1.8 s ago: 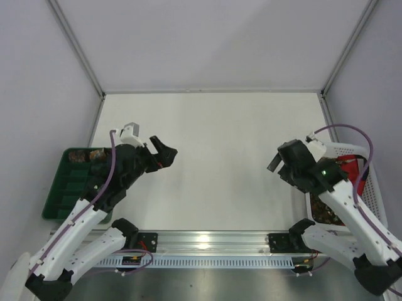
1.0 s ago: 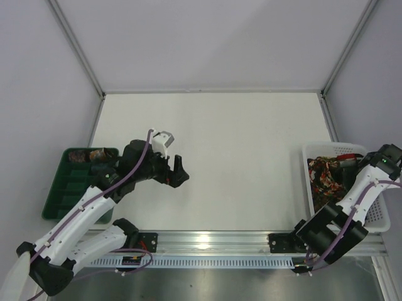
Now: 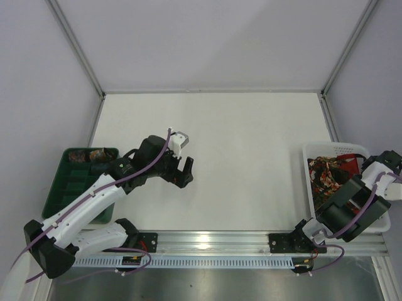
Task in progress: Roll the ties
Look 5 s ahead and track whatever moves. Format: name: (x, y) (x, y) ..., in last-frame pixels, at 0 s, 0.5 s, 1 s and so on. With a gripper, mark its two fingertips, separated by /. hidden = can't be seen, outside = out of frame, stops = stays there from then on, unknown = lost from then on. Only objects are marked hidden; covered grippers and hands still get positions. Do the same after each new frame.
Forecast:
red floral patterned tie: (324, 184) (324, 184) (322, 150) (321, 116) (319, 93) (317, 90) (306, 93) (280, 105) (253, 117) (227, 131) (203, 147)
robot's left gripper: (174, 167)/(192, 177) (174, 167)/(192, 178) (172, 165)/(190, 176) (166, 154)/(186, 164) (162, 145)/(182, 150) (152, 142)/(172, 144) (158, 136)/(177, 138) (155, 136)/(175, 138) (155, 135)/(176, 138) (144, 137)/(164, 141) (138, 147)/(157, 150)
robot's right gripper: (354, 189)/(353, 204) (348, 191)/(348, 196) (362, 171)/(362, 171) (332, 66)/(332, 66) (349, 30)/(349, 30) (331, 29)/(331, 29) (348, 7)/(348, 7) (333, 34)/(333, 34) (267, 58)/(267, 58) (215, 96)/(215, 96) (195, 92)/(195, 92)

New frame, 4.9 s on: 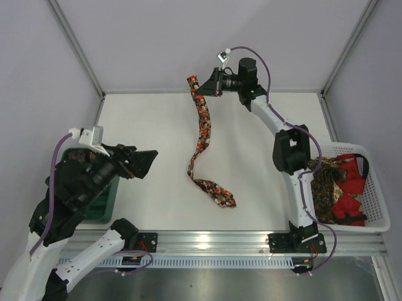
red floral patterned tie: (203, 147) (201, 153) (200, 156) (200, 156) (206, 156) (223, 161) (235, 164) (236, 161) (234, 161) (231, 169) (232, 181)
robot's left gripper: (136, 146)/(156, 149) (159, 137)/(180, 137) (164, 132)/(184, 130) (160, 137)/(179, 134) (157, 140)/(177, 137) (163, 140)/(183, 138) (169, 144)/(189, 143) (166, 152)/(185, 152) (161, 155)/(180, 155) (157, 155)/(178, 153) (157, 157)/(177, 152)
robot's right gripper: (195, 93)/(195, 93) (201, 104)/(213, 111) (214, 145)/(233, 139) (200, 181)/(216, 170) (209, 181)/(209, 181) (226, 192)/(226, 192) (231, 160)/(249, 160) (205, 132)/(221, 126) (195, 129)/(201, 127) (190, 148)/(190, 148) (190, 157)/(194, 164)

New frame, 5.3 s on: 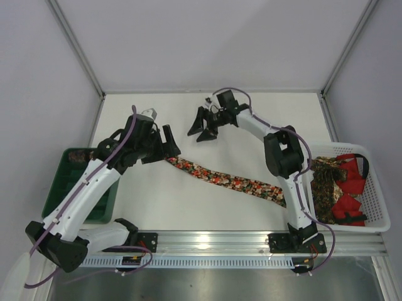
red floral patterned tie: (232, 182) (240, 184) (241, 184) (236, 181) (228, 178) (225, 176) (225, 176) (225, 176) (225, 171) (222, 159) (221, 156)
robot's left gripper: (161, 156)/(179, 151) (161, 150)/(161, 150) (158, 147)/(158, 147) (148, 147)/(148, 147) (140, 147)/(140, 147) (136, 148)/(136, 148) (136, 144)/(144, 141) (176, 157)/(176, 157) (177, 157)/(177, 157) (176, 159)/(177, 158) (156, 149)/(167, 146)
robot's right gripper: (188, 136)/(197, 142) (228, 175)/(229, 175) (240, 175)/(240, 175) (235, 182)/(240, 182) (241, 179)/(243, 179) (248, 183)/(252, 183) (229, 166)/(235, 166) (258, 182)/(263, 184) (265, 192)/(270, 194) (270, 157)/(278, 160) (226, 142)/(237, 142)

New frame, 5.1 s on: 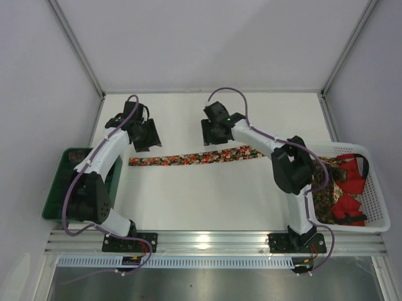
red floral patterned tie: (221, 156) (222, 156) (240, 159) (240, 159) (240, 159) (240, 159) (240, 159) (241, 159) stops
robot's left gripper: (149, 150)/(160, 145) (142, 162)/(154, 158) (141, 168)/(151, 163) (147, 166)/(155, 161) (151, 164)/(159, 159) (151, 163)/(159, 158) (153, 161)/(162, 156) (160, 158)/(160, 158) (175, 152)/(175, 152) stops
robot's right gripper: (207, 144)/(217, 143) (207, 155)/(217, 153) (233, 155)/(245, 153) (189, 149)/(190, 149) (182, 157)/(182, 157) (177, 158)/(177, 158) (178, 160)/(178, 160) (178, 160)/(178, 160) (177, 161)/(177, 161) (177, 163)/(177, 163) (186, 165)/(186, 165)

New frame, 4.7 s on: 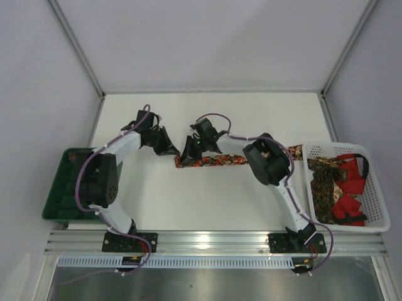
robot's left gripper: (178, 153)/(178, 153) (178, 152)/(178, 152) (183, 152)/(183, 152) (190, 155)/(190, 155) (190, 156)/(193, 155) (187, 154)/(192, 152) (177, 156)/(181, 154) (178, 161)/(181, 160) (181, 163)/(184, 162) (179, 164)/(184, 161) (178, 159)/(185, 156)
robot's right gripper: (180, 163)/(180, 163) (189, 165)/(189, 165) (190, 164)/(190, 164) (195, 160)/(195, 160) (203, 154)/(203, 154) (201, 151)/(201, 151) (194, 153)/(194, 153) (187, 151)/(187, 151) (190, 160)/(190, 160) (193, 162)/(193, 162) (195, 162)/(195, 162)

